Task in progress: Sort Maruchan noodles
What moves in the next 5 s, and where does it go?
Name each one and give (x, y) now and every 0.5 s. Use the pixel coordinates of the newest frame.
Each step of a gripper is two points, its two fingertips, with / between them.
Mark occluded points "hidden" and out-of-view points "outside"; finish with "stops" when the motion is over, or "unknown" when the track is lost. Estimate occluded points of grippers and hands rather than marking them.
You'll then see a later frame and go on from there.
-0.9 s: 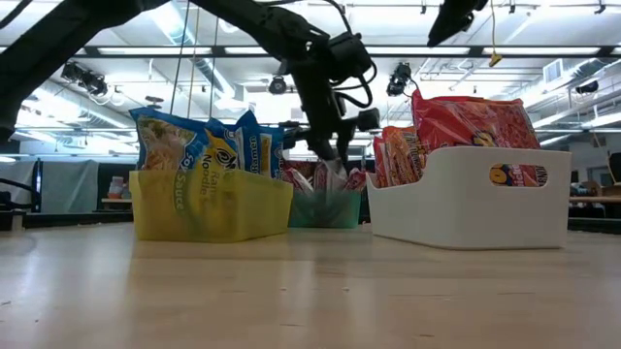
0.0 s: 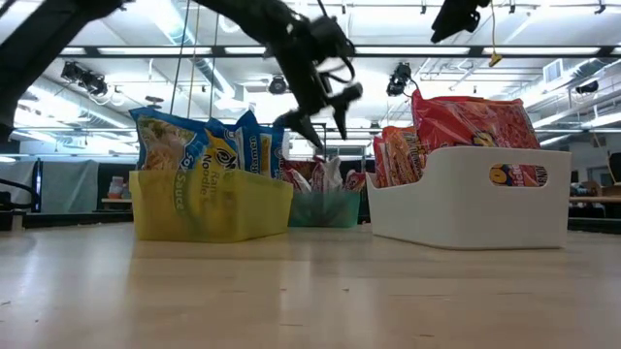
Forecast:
robot's left gripper: (325, 152)/(347, 144) (320, 107)/(339, 96) (263, 112)/(273, 103) (237, 43)/(237, 39) (223, 28)/(222, 25) (188, 21)/(187, 18) (163, 15)/(161, 13) (156, 48)/(153, 45) (158, 64)/(155, 61) stops
robot's right gripper: (432, 30)/(431, 42) (427, 41)/(425, 53) (496, 109)/(486, 119) (429, 45)/(428, 46) (437, 23)/(435, 26) (471, 23)/(469, 29) outside/(505, 2) (494, 38)/(490, 43) (491, 62)/(486, 67) (492, 70)/(487, 75) (492, 70)/(487, 75)

